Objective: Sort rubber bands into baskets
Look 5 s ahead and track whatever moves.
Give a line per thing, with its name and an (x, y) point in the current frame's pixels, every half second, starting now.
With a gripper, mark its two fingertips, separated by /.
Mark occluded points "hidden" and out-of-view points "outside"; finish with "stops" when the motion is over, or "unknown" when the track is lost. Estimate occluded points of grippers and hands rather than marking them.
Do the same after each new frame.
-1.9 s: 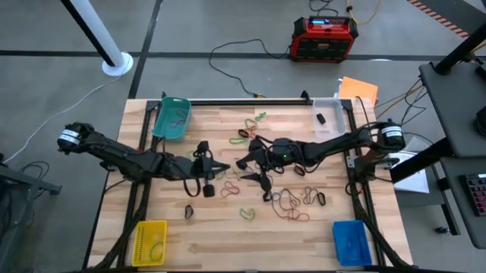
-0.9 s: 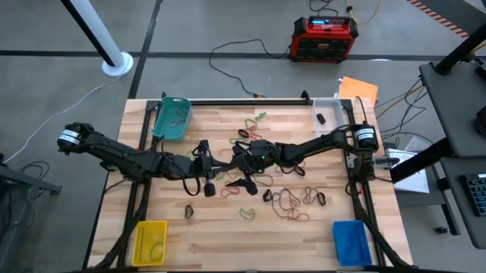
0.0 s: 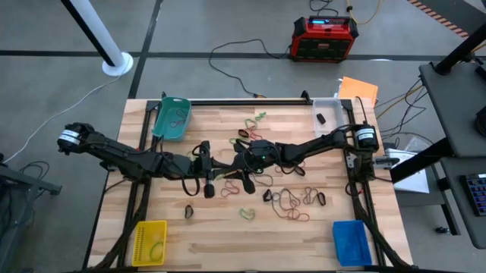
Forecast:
thin dark rubber band: (230, 176) (232, 178) (238, 180) hidden hidden hidden hidden hidden hidden (345, 243) (345, 243)
robot's left gripper: (232, 167)/(232, 167) (232, 165)/(232, 169) (228, 158)/(230, 169) (218, 144)/(219, 153) (204, 123)/(207, 130) (209, 113)/(212, 120) (209, 113)/(212, 120) (210, 115)/(213, 122) (210, 116)/(213, 122) (216, 132)/(218, 139) (229, 164)/(229, 171)
robot's right gripper: (223, 177)/(223, 174) (224, 177)/(224, 176) (241, 177)/(241, 177) (269, 161)/(269, 161) (278, 143)/(278, 143) (313, 188)/(313, 188) (354, 232)/(354, 232) (354, 234)/(354, 234) (351, 236)/(354, 232) (312, 205)/(315, 200) (293, 166)/(295, 160)

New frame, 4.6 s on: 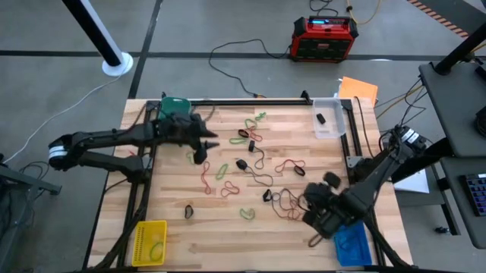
thick black band: (241, 165) (241, 165) (241, 165) (241, 165) (241, 164) (243, 163) (248, 160) (250, 162) stops
robot's left gripper: (219, 140)/(220, 147) (232, 164)/(232, 172) (240, 164)/(239, 171) (240, 157)/(240, 164) (240, 157)/(241, 164) (241, 160)/(241, 161) (250, 157)/(250, 157) (253, 161)/(253, 161) stops
robot's right gripper: (306, 197)/(309, 191) (289, 164)/(292, 159) (278, 161)/(279, 156) (271, 159)/(273, 151) (270, 161)/(273, 150) (270, 161)/(273, 150) (264, 165)/(267, 155) (253, 168)/(256, 157) (252, 169)/(254, 158) (252, 167)/(253, 159) (252, 165)/(252, 165)

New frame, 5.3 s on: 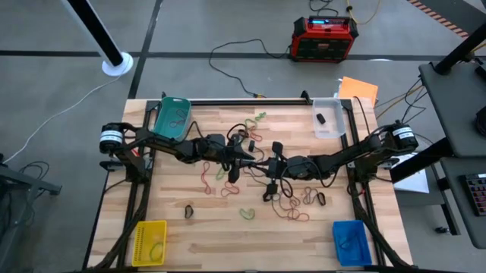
robot's left gripper: (254, 160)/(255, 163) (251, 158)/(252, 167) (245, 160)/(246, 169) (243, 168)/(243, 176) (232, 167)/(233, 175) (231, 168)/(233, 176) (218, 166)/(221, 174) (223, 162)/(225, 170) (224, 160)/(226, 168) (221, 161)/(224, 169) (218, 168)/(220, 176)
robot's right gripper: (252, 165)/(252, 165) (256, 162)/(256, 162) (264, 153)/(264, 153) (276, 130)/(276, 130) (300, 109)/(300, 109) (306, 107)/(306, 107) (317, 107)/(317, 107) (330, 106)/(330, 106) (329, 112)/(334, 109) (311, 118)/(318, 113) (287, 127)/(292, 121)

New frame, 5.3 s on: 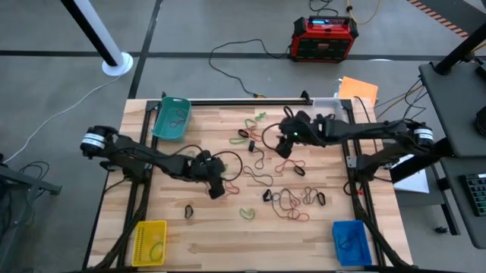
robot's left gripper: (222, 170)/(225, 178) (221, 165)/(226, 174) (220, 164)/(225, 175) (222, 170)/(223, 171) (227, 175)/(227, 175) (216, 176)/(217, 176) (217, 168)/(220, 177) (216, 168)/(219, 175) (218, 173)/(218, 173) (222, 172)/(222, 172) (223, 182)/(223, 182)
robot's right gripper: (277, 136)/(281, 130) (274, 143)/(277, 136) (272, 145)/(275, 137) stops

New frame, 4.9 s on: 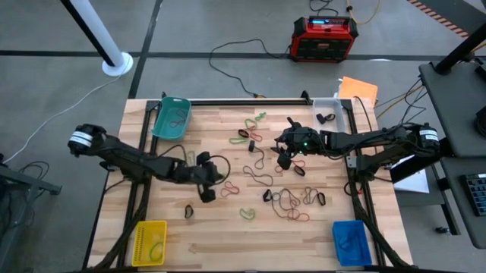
green rubber band: (221, 176) hidden hidden hidden hidden hidden (146, 240) stops
robot's left gripper: (224, 178)/(224, 178) (209, 208)/(209, 208) (160, 234)/(160, 234) (146, 242)/(146, 242) (144, 232)/(145, 234) (151, 232)/(153, 238) (190, 202)/(191, 207) (210, 188)/(210, 190) (218, 169)/(219, 171) (220, 159)/(220, 161) (221, 139)/(221, 141)
robot's right gripper: (270, 148)/(273, 141) (270, 148)/(274, 141) (271, 148)/(274, 141) (271, 148)/(274, 141) (271, 148)/(274, 141) (271, 148)/(274, 141) (270, 147)/(274, 141) (270, 147)/(274, 141) (267, 153)/(269, 147) (271, 167)/(273, 162) (264, 168)/(266, 163)

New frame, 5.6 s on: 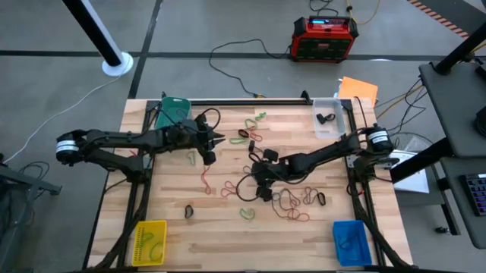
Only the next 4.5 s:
robot's left gripper: (224, 137)/(225, 139) (225, 136)/(225, 138) (225, 136)/(226, 138) (225, 137)/(226, 139) (227, 146)/(228, 148) (228, 150)/(228, 152) (233, 155)/(233, 156) (236, 163)/(236, 165) (234, 168)/(235, 172) (235, 172)/(235, 176)
robot's right gripper: (254, 178)/(255, 172) (253, 183)/(255, 173) (257, 183)/(257, 181) (254, 177)/(254, 177) (250, 167)/(250, 167) (248, 173)/(250, 166) (248, 177)/(249, 174) (245, 173)/(245, 173) (244, 174)/(244, 174) (275, 176)/(275, 176)

